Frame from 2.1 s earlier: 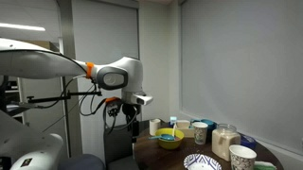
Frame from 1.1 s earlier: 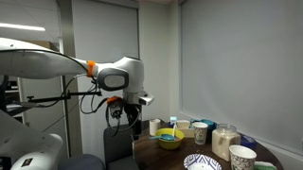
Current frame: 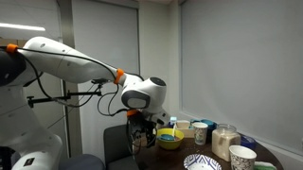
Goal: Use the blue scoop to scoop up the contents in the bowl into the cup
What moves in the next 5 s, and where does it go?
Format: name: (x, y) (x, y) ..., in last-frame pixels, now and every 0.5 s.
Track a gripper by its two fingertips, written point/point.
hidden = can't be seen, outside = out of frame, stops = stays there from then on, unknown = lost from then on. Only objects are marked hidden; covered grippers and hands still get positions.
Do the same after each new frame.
blue scoop: (164, 137) (164, 137) (164, 137) (164, 137) (164, 137) (164, 137) (160, 136) (157, 135) (154, 131) (158, 127) (163, 126)
gripper: (148, 147)/(144, 134) (148, 142)/(145, 127) (147, 146)/(144, 131) (148, 145)/(145, 129) (149, 144)/(147, 130) (150, 143)/(150, 136) (151, 138)/(151, 137) (142, 135)/(142, 134) (137, 134)/(136, 133) (138, 134)/(137, 132) (147, 132)/(146, 131)

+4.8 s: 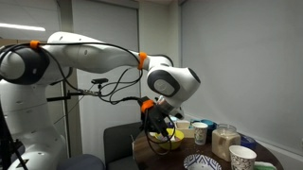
blue scoop: (162, 125) (164, 129) (165, 134) (167, 137) stops
gripper: (142, 131)/(141, 130) (156, 135)/(155, 134) (158, 134)/(158, 133) (160, 137)/(160, 135) (165, 141)/(162, 135) (175, 141)/(168, 128) (176, 133)/(169, 119) (177, 136)/(168, 123) (180, 137)/(174, 132) (180, 135)/(173, 131) (178, 137)/(172, 133)

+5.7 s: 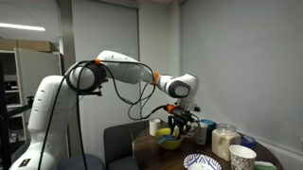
blue scoop: (167, 139) (167, 139) (166, 139) (166, 138) (167, 134) (167, 131) (168, 128) (171, 128) (171, 130) (166, 134) (167, 136)
gripper: (179, 139)/(172, 135) (178, 140)/(172, 136) (177, 141)/(172, 138) (175, 143)/(172, 141) (180, 131)/(180, 131) (181, 124)/(180, 124) (175, 128)/(175, 128) (182, 127)/(181, 128) (178, 128)/(177, 128) (173, 132)/(172, 132) (174, 134)/(173, 135)

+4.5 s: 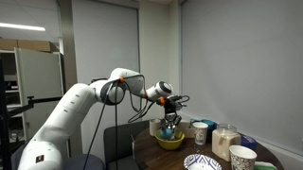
blue scoop: (166, 134) (167, 135) (169, 137) (169, 137) (168, 136) (167, 134) (168, 132) (167, 130) (166, 129) (171, 125) (180, 117)
yellow bowl of cereal: (169, 139) (169, 139) (169, 139) (169, 138) (169, 138) (169, 135) (169, 133) stops
white plastic utensil: (174, 133) (174, 133) (176, 133) (177, 132) (177, 131) (176, 130) (176, 129) stops
gripper: (173, 132)/(172, 132) (174, 134)/(173, 134) (176, 136)/(175, 137) (177, 136)/(176, 136) (175, 136)/(174, 136) (174, 135)/(173, 135) (174, 133)/(174, 133) (174, 131)/(173, 130) (173, 129)/(172, 129) (176, 127)/(176, 127) (187, 115)/(186, 115)

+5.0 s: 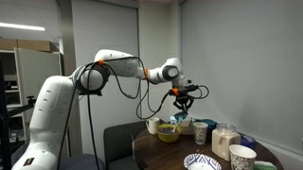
blue scoop: (180, 117) (186, 115) (201, 114) (201, 114) (202, 115) (202, 115) (203, 114) (203, 114) (203, 111) (203, 108) (203, 108)
gripper: (187, 115)/(186, 115) (193, 112)/(192, 113) (207, 108)/(206, 109) (208, 112)/(208, 112) (206, 109)/(205, 110) (207, 112)/(207, 112) (206, 111)/(206, 112) (205, 109)/(204, 110) (206, 106)/(205, 106) (205, 103)/(205, 103) (205, 103)/(205, 104)

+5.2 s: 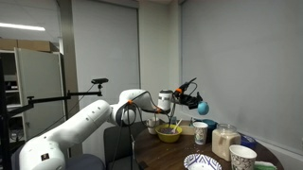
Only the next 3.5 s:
blue scoop: (203, 109) (204, 93) (198, 85) (197, 96) (197, 116) (198, 135) (198, 141) (199, 151)
gripper: (206, 103)/(206, 104) (209, 87)/(208, 88) (205, 80)/(204, 80) (205, 92)/(204, 92) (205, 116)/(204, 116) (206, 139)/(206, 138) (206, 144)/(205, 143) (208, 155)/(207, 155)

